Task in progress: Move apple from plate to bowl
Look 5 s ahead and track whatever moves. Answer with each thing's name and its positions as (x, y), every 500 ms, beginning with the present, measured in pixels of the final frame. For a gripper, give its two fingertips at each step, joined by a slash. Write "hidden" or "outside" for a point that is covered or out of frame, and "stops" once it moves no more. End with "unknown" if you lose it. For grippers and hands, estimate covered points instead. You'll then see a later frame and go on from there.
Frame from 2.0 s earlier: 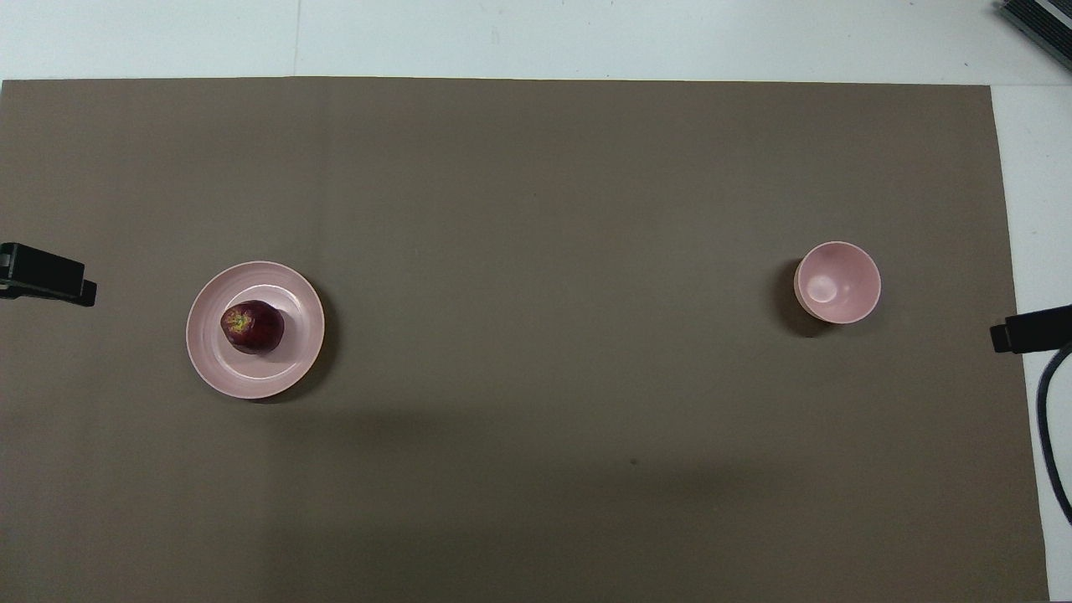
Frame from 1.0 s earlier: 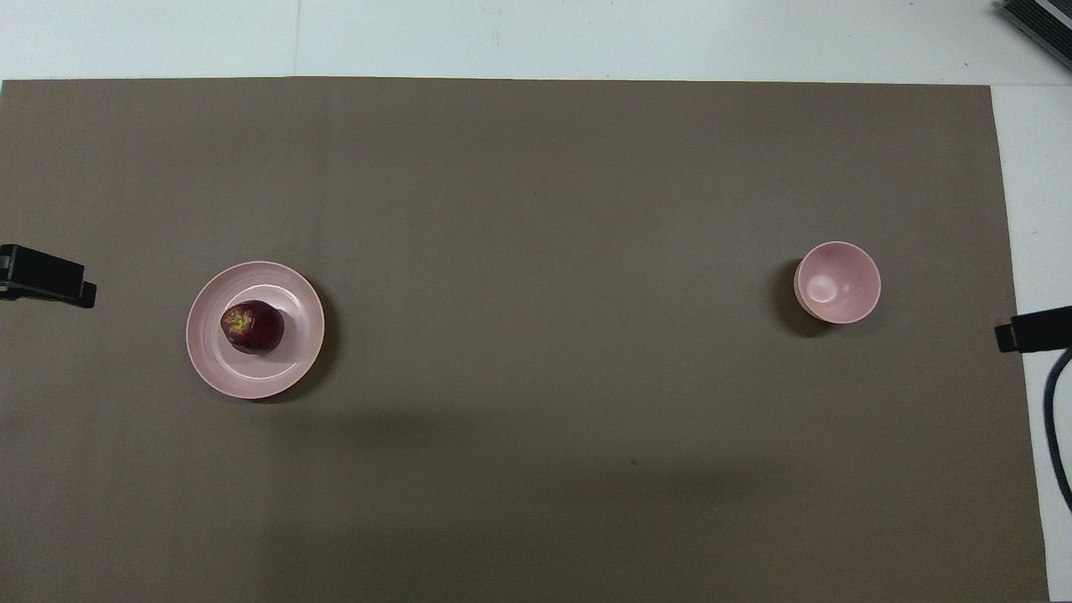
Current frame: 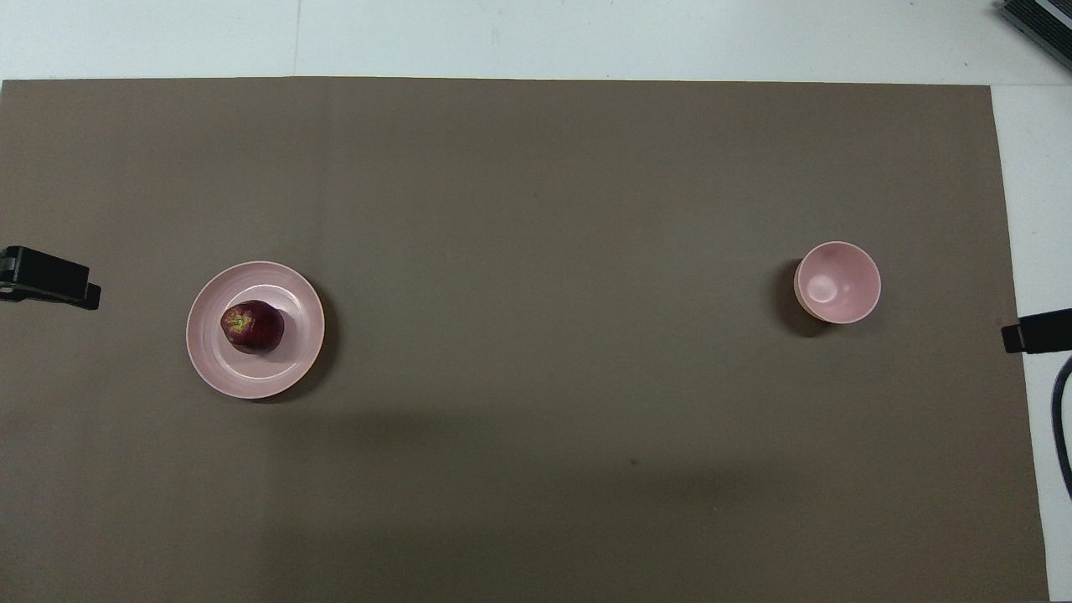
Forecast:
dark red apple: (253, 327) (253, 327) (253, 327) (253, 327) (253, 327) (253, 327) (253, 327) (245, 328) (311, 297) (355, 303) (362, 312)
robot's left gripper: (87, 297)/outside (111, 316)/(18, 318) (139, 296)/(54, 299) (162, 310)/(84, 314) (214, 312)/(144, 314) (282, 305)/(219, 307) (278, 323)/(218, 326) (266, 322)/(217, 326) (330, 282)/(287, 302) (374, 285)/(336, 315) (377, 288)/(344, 327)
robot's right gripper: outside/(1007, 339) outside/(1008, 339) outside/(1008, 339) outside/(1008, 339) outside/(1008, 339) outside/(1008, 339) outside/(1008, 339) outside/(1008, 339) outside/(1008, 339) outside/(1008, 339) outside/(987, 325)

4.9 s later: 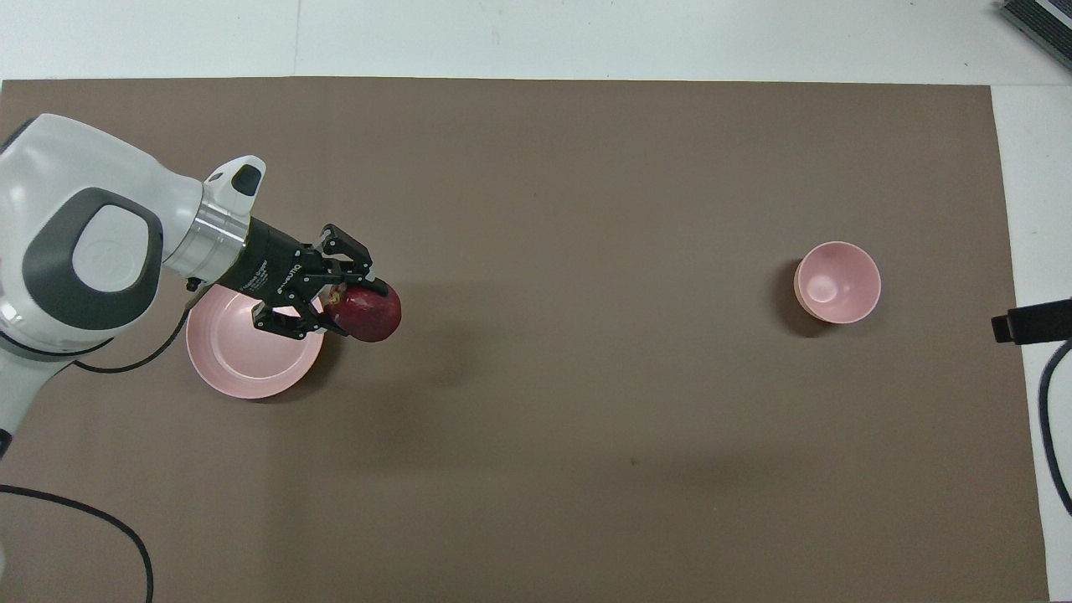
dark red apple: (364, 312) (348, 317) (378, 318) (414, 326) (478, 338) (584, 356) (620, 372) (654, 388) (655, 389) (655, 390) (673, 395)
robot's left gripper: (381, 290)/(347, 326) (363, 293)/(333, 337) (394, 293)/(365, 344) (427, 302)/(397, 358) (492, 315)/(461, 376) (598, 320)/(571, 390) (640, 353)/(616, 425) (668, 350)/(648, 424) (668, 350)/(649, 424) (668, 351)/(649, 425) (625, 355)/(581, 436)
robot's right gripper: outside/(997, 329) (939, 303)/(870, 309) (810, 316)/(770, 306) (747, 344)/(723, 328) (708, 366)/(689, 350) (664, 374)/(641, 350) (661, 377)/(638, 350) (651, 388)/(625, 361) (645, 391)/(622, 366) (645, 393)/(621, 366) (665, 398)/(633, 376)

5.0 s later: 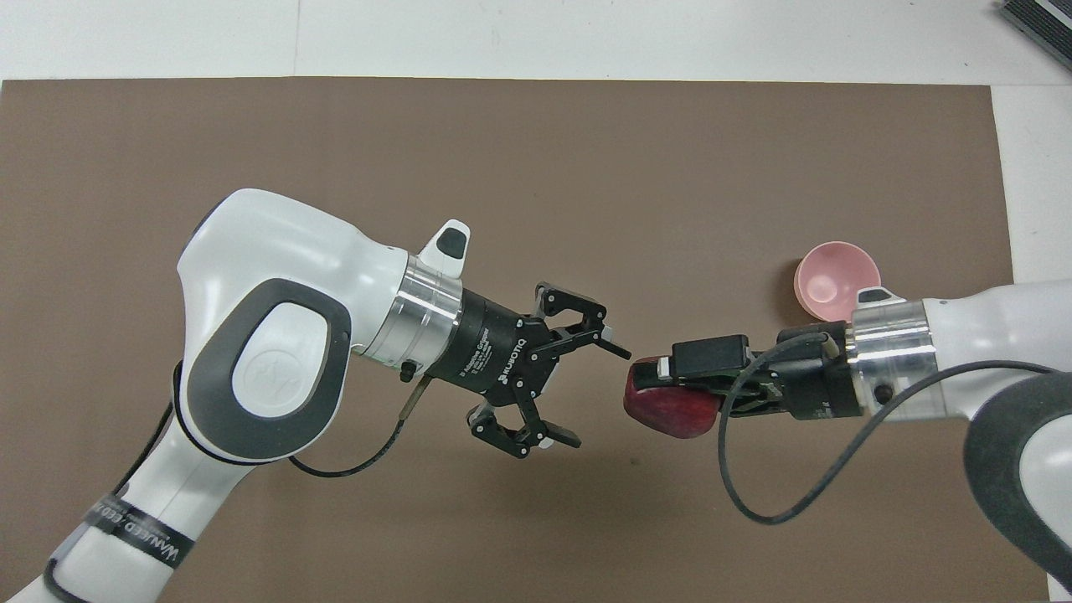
dark red apple: (673, 395) (753, 382) hidden hidden hidden hidden hidden hidden hidden (840, 281) (840, 283)
robot's left gripper: (624, 355)/(578, 436) (493, 311)/(447, 379) (375, 286)/(322, 343) (332, 268)/(278, 323) (248, 229)/(196, 287) (141, 213)/(74, 247) (102, 258)/(13, 265) (76, 283)/outside (98, 306)/(0, 300) (81, 308)/outside (67, 308)/outside
robot's right gripper: (667, 398)/(635, 376) (763, 379)/(716, 372) (845, 290)/(788, 304) (888, 268)/(832, 293) (882, 267)/(827, 290) (882, 270)/(827, 292) (875, 273)/(821, 292) (871, 277)/(817, 295) stops

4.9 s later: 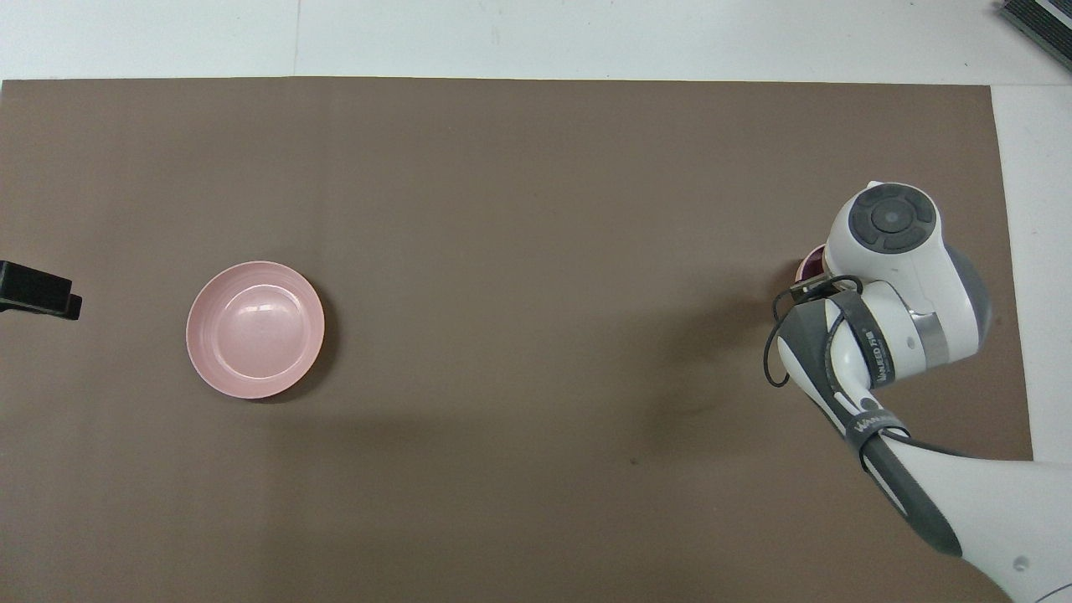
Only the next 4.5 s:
robot's left gripper: (67, 308)/outside (77, 308)/outside (87, 303)/outside (89, 303)/outside (84, 289)/outside stops
robot's right gripper: (874, 275)/(813, 296) (888, 269)/(820, 283) (937, 291)/(862, 298) (1030, 321)/(942, 328) (1059, 328)/(966, 337) (1067, 305)/(974, 321) stops

